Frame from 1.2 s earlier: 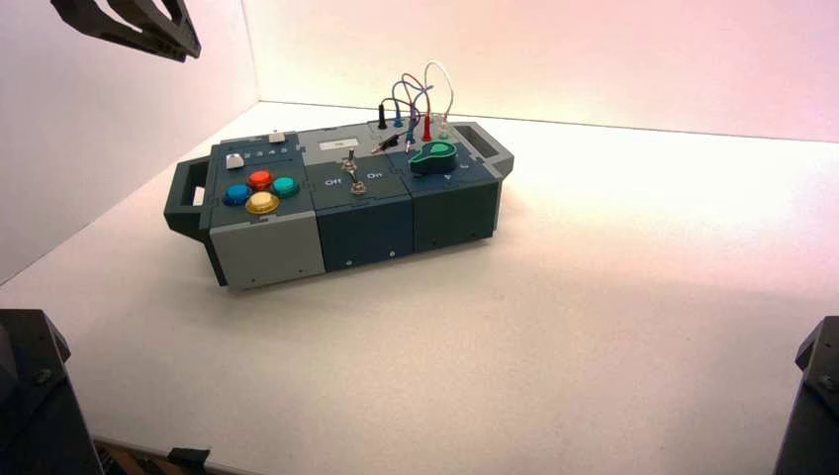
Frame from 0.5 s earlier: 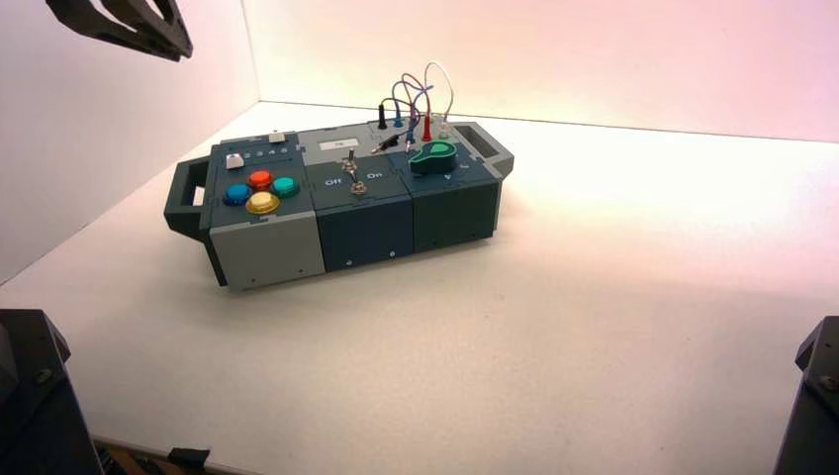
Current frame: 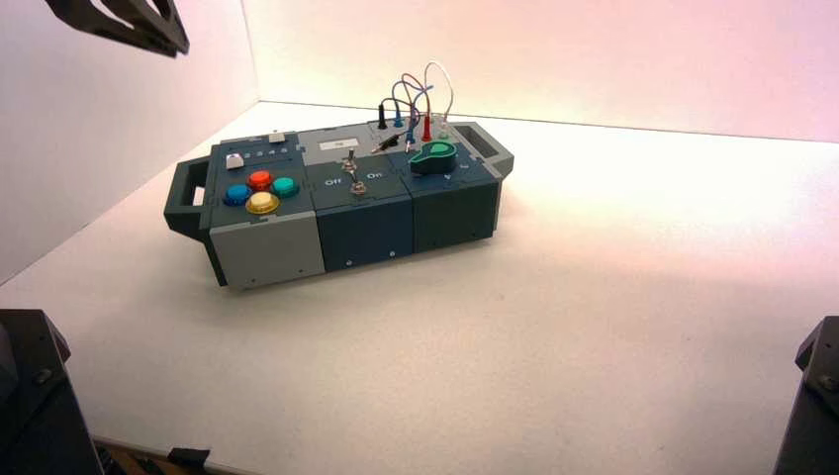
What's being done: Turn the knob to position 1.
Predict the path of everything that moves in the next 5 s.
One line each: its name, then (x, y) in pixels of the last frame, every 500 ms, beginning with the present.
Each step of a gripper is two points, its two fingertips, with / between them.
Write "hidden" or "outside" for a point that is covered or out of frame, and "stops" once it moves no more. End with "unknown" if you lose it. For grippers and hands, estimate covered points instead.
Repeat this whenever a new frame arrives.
robot's left gripper: (156, 45)/(173, 41) (141, 29)/(158, 25) (140, 22)/(157, 17) (137, 15)/(154, 11) stops
robot's right gripper: outside outside outside (461, 76)/(462, 76) (442, 125)/(442, 125) (439, 144)/(439, 144) (430, 154)/(430, 154) (417, 149)/(417, 149) (410, 146)/(410, 146) (414, 133)/(414, 133) (410, 133)/(410, 133)

